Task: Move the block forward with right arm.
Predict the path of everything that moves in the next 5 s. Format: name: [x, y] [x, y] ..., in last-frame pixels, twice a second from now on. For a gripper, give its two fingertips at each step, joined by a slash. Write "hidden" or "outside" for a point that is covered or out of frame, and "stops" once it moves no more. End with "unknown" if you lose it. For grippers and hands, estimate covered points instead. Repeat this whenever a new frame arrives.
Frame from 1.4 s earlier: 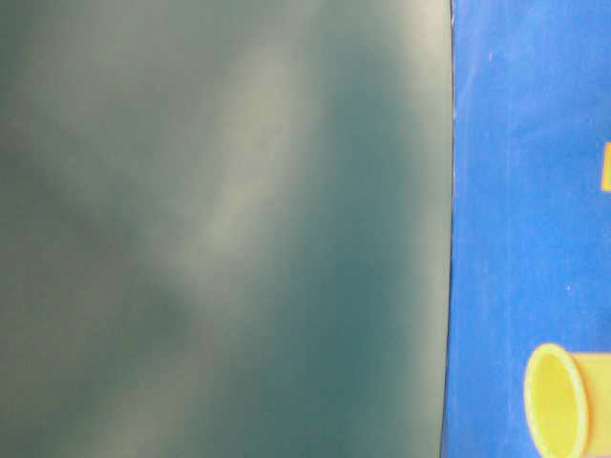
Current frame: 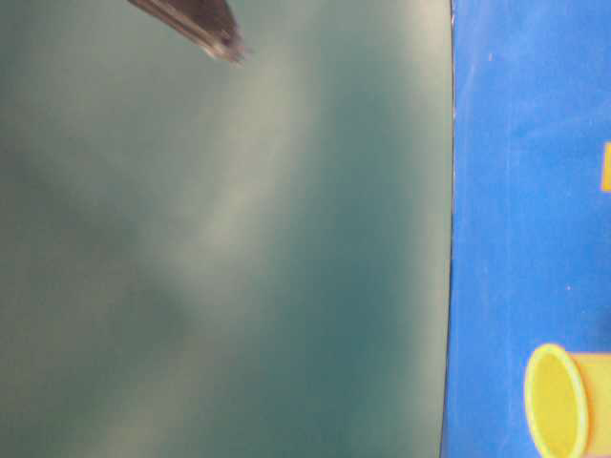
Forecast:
orange block: [609, 168] [609, 168] [609, 168] [609, 168] [609, 168] [609, 169] [569, 163] [399, 108] hidden hidden hidden
black robot gripper: [240, 65]/[249, 53] [379, 112]/[388, 97] [506, 148]/[515, 129] [583, 159]/[590, 140] [609, 175]/[609, 155] [609, 184]/[609, 167] [575, 175]/[576, 158] [416, 123]/[421, 106] outside outside outside

